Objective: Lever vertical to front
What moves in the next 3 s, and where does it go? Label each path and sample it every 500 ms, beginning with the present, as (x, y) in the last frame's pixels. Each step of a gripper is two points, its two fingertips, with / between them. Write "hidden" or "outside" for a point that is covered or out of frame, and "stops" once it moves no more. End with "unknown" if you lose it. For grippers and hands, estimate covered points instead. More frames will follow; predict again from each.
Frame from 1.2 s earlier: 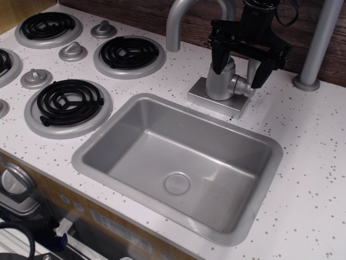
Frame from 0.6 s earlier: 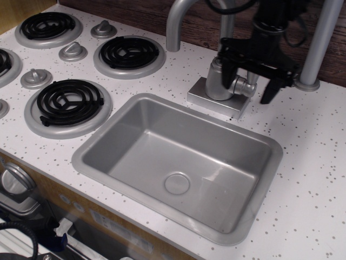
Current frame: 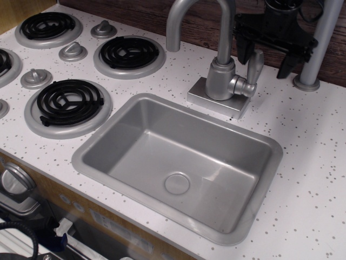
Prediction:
silver faucet lever: (252, 73) (253, 73) (253, 74) (249, 81) (245, 90) (244, 94) (243, 97)
black robot gripper: (243, 63)/(281, 78) (246, 61)/(276, 73) (247, 63)/(269, 72) (240, 76)/(260, 83) (232, 92)/(252, 98) (231, 99)/(250, 105) (230, 102)/(250, 108)

